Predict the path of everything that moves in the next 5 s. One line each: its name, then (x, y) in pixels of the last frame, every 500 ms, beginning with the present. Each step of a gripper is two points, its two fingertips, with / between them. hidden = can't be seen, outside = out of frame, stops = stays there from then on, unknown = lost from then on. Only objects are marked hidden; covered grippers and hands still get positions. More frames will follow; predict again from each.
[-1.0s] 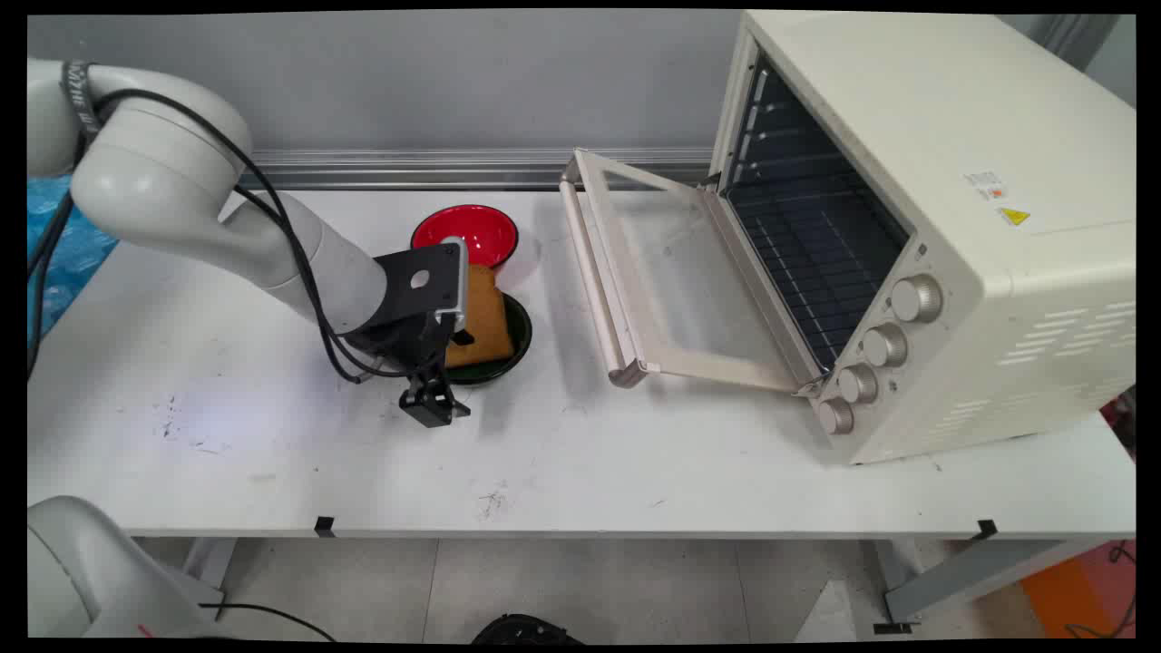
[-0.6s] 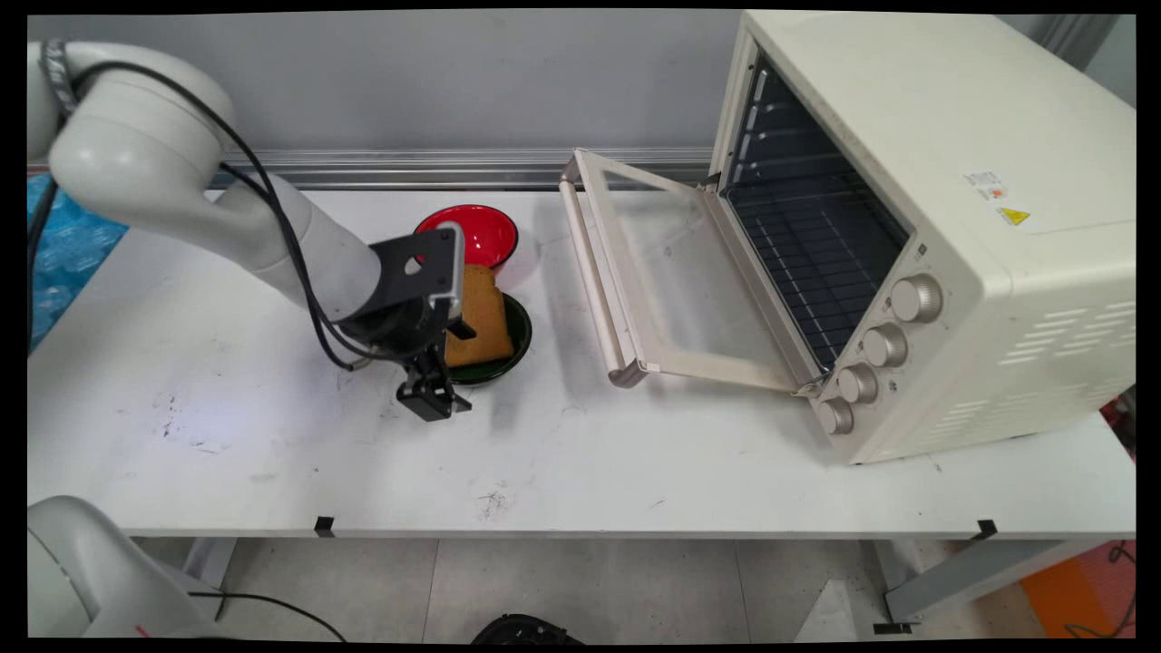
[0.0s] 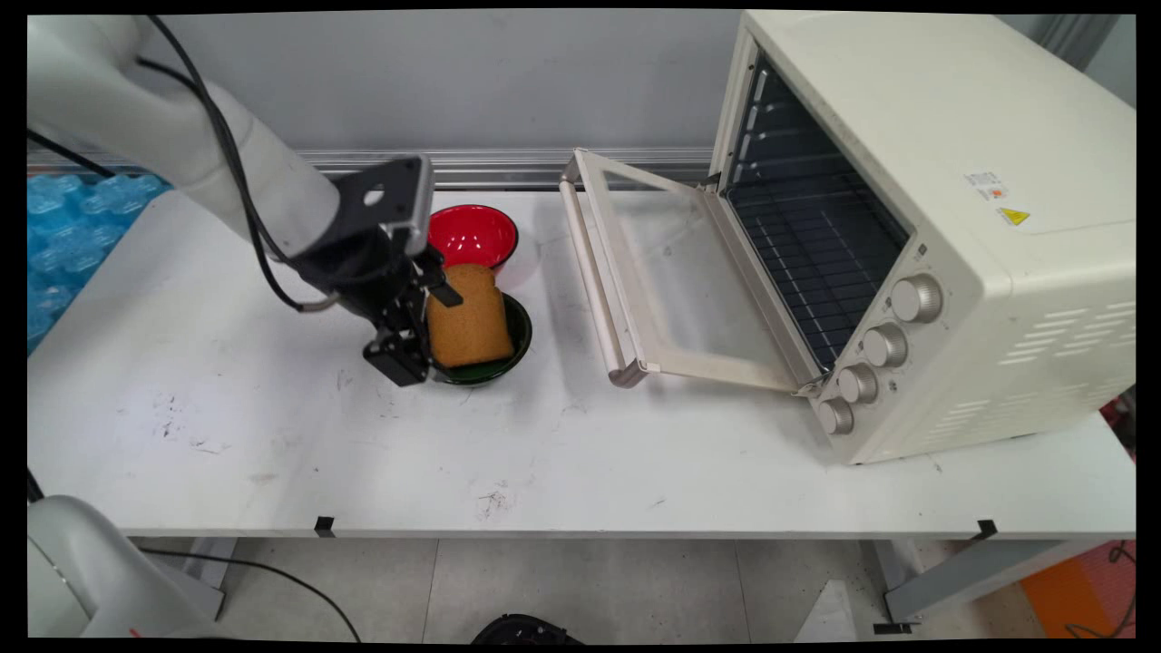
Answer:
black robot gripper: (457, 301)/(448, 377) (447, 267)/(436, 338) (449, 228)/(442, 296) (476, 209)/(476, 272) (515, 219)/(519, 280) (543, 242)/(550, 299) (559, 258)/(568, 312) (572, 270)/(580, 324) (580, 283)/(590, 326) (586, 302)/(590, 313) (593, 302)/(595, 308)

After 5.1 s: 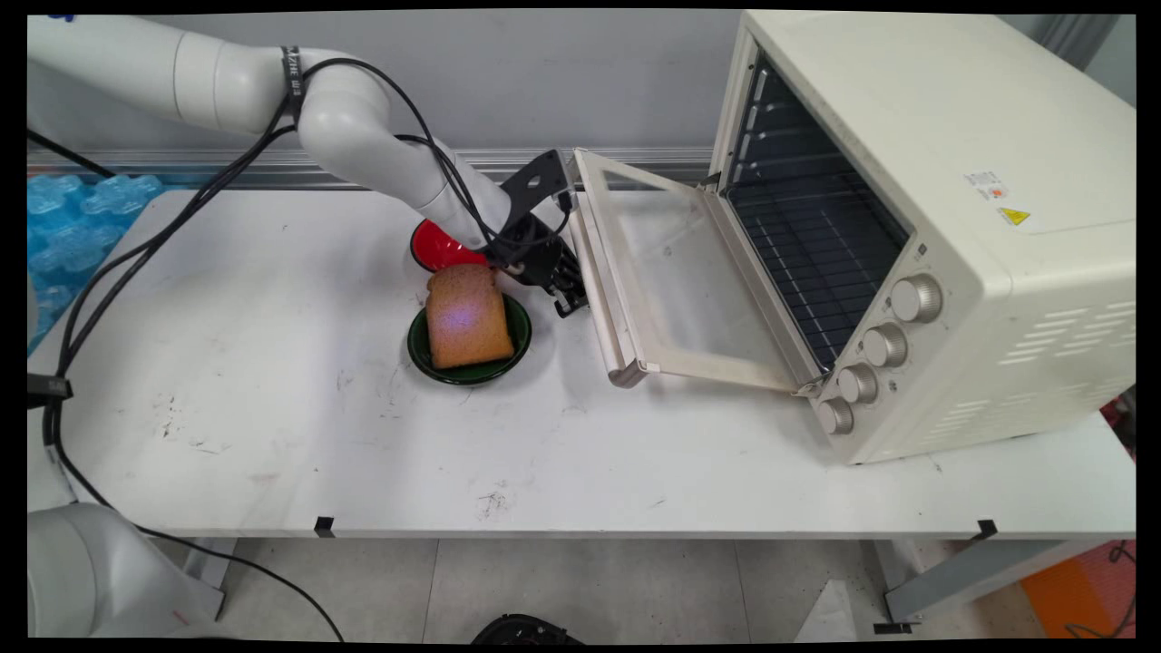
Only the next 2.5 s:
oven door with glass window: (677, 274) (681, 268) (689, 259) (707, 244) (731, 229) (744, 221)
black robot gripper: (595, 301)/(597, 307) (603, 291)/(605, 296) (620, 268)/(622, 274) (648, 240)/(649, 245) (676, 215)/(678, 221) (691, 203)/(693, 209)

